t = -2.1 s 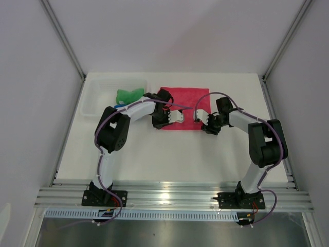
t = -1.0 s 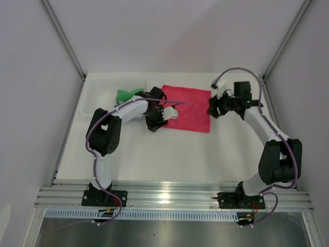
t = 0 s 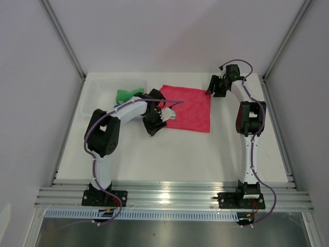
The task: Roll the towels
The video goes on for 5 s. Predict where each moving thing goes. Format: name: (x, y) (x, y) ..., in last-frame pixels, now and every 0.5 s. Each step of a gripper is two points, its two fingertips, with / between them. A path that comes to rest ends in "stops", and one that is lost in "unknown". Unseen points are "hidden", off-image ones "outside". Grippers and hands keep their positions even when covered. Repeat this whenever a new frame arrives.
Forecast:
red towel: (186, 109) (187, 108) (195, 114) (191, 127) stops
robot's left gripper: (151, 129)/(153, 136) (150, 129)/(153, 136) (151, 130)/(153, 136) (159, 130)/(160, 136) (166, 144)/(166, 151) (165, 146)/(165, 153) (164, 147)/(164, 154) (164, 147)/(164, 154) (164, 147)/(164, 154) (164, 147)/(164, 154) (165, 147)/(163, 157)
robot's right gripper: (206, 94)/(213, 97) (209, 96)/(209, 96) (222, 112)/(222, 112) (210, 144)/(212, 146) (224, 125)/(225, 125) (208, 104)/(211, 105) (210, 109)/(212, 109) (211, 111)/(211, 111) (212, 109)/(212, 109) (214, 108)/(216, 109) (222, 116)/(226, 116)

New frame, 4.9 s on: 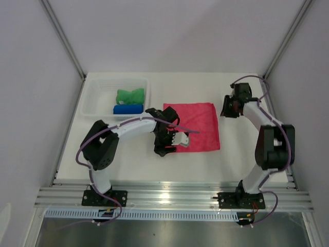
red towel: (191, 128) (191, 128) (191, 128) (191, 128) (191, 127) (191, 129) (192, 137) (190, 139) (191, 137) (191, 135) (191, 133)
robot's left gripper: (165, 147)/(163, 156) (167, 149)/(163, 158) (167, 151)/(167, 151) (166, 151)/(166, 151) (166, 149)/(166, 149) (166, 149)/(166, 149) (162, 153)/(162, 153) (163, 137)/(163, 137) (167, 123)/(167, 123) (166, 121)/(166, 121) (166, 119)/(166, 119)
robot's right gripper: (221, 115)/(225, 116) (225, 113)/(235, 110) (214, 145)/(215, 137) (213, 156)/(214, 148) (215, 149)/(215, 145) (216, 150)/(216, 150) (214, 162)/(214, 162) (212, 149)/(212, 149) (217, 131)/(217, 131) (216, 127)/(216, 127) (216, 124)/(216, 124)

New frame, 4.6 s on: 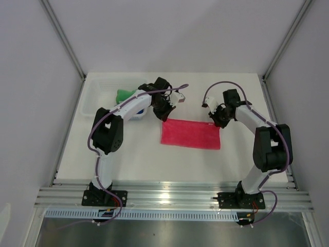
red towel: (191, 134) (191, 132) (192, 131) (192, 131) (192, 131) (191, 128) (191, 117) (191, 112) (191, 113) (190, 118) (189, 129)
robot's left gripper: (165, 121)/(165, 121) (166, 119)/(166, 119) (163, 117)/(167, 121) (167, 98)/(170, 103) (170, 134)/(171, 136) (166, 139)/(168, 142) (166, 121)/(168, 125) (153, 117)/(156, 122) (150, 118)/(153, 122) (151, 121)/(154, 126) (164, 140)/(160, 147)
robot's right gripper: (216, 125)/(216, 125) (217, 124)/(217, 124) (219, 122)/(221, 119) (232, 71)/(247, 64) (209, 131)/(209, 131) (209, 130)/(209, 130) (201, 98)/(202, 98) (181, 123)/(188, 116) (183, 136)/(188, 129) (189, 139)/(189, 139) (190, 157)/(194, 149)

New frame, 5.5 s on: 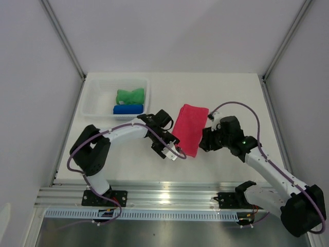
red towel: (190, 130) (190, 130) (190, 130) (189, 131) (188, 132) (187, 134) (185, 138) (183, 138) (183, 136) stops
robot's left gripper: (173, 145)/(165, 153) (171, 144)/(167, 148) (171, 142)/(171, 142) (171, 142)/(171, 142) (171, 145)/(171, 145) (170, 146)/(170, 146) (166, 154)/(166, 154) (167, 147)/(168, 148) (165, 139)/(167, 142) (172, 141)/(173, 142) (174, 142)/(174, 142)
robot's right gripper: (199, 146)/(206, 143) (202, 145)/(208, 146) (201, 142)/(206, 136) (201, 162)/(201, 152) (194, 162)/(194, 153) (193, 158)/(193, 158) (192, 164)/(192, 164) (194, 151)/(194, 151) (193, 147)/(193, 146) (194, 145)/(195, 143) (196, 139)/(199, 137)

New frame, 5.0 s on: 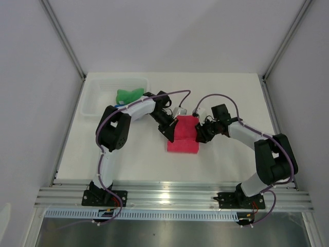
robot's left gripper: (173, 142)/(173, 142) (173, 141)/(173, 141) (172, 141)/(172, 141) (172, 138)/(174, 139) (171, 129)/(171, 134) (174, 141)/(172, 150) (172, 143)/(170, 152) (172, 146)/(172, 146) (171, 147)/(171, 147) stops
robot's right gripper: (196, 140)/(198, 138) (195, 135)/(196, 134) (188, 142)/(188, 142) (190, 141)/(191, 141) (191, 141)/(191, 141) (191, 141)/(191, 141) (191, 141)/(191, 141) (191, 140)/(192, 140) (197, 136)/(200, 133) (191, 154)/(192, 145) (191, 150)/(192, 141)

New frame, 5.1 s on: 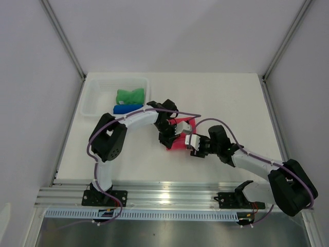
red towel: (181, 134) (180, 141) (179, 147) (180, 145) (180, 144) (179, 144) (178, 144) (178, 142) stops
robot's left gripper: (170, 148)/(170, 148) (168, 152)/(168, 152) (166, 155)/(166, 156) (167, 150)/(168, 152) (168, 150)/(168, 150) (167, 148)/(167, 148) (166, 148)/(166, 148) (164, 142)/(167, 144) (158, 127)/(159, 131) (167, 142)/(164, 156) (170, 144)/(166, 156)
robot's right gripper: (191, 151)/(192, 142) (190, 150)/(190, 149) (189, 158)/(189, 157) (191, 150)/(191, 150) (190, 147)/(192, 145) (190, 147)/(192, 140) (184, 150)/(186, 144) (185, 146)/(186, 142) stops

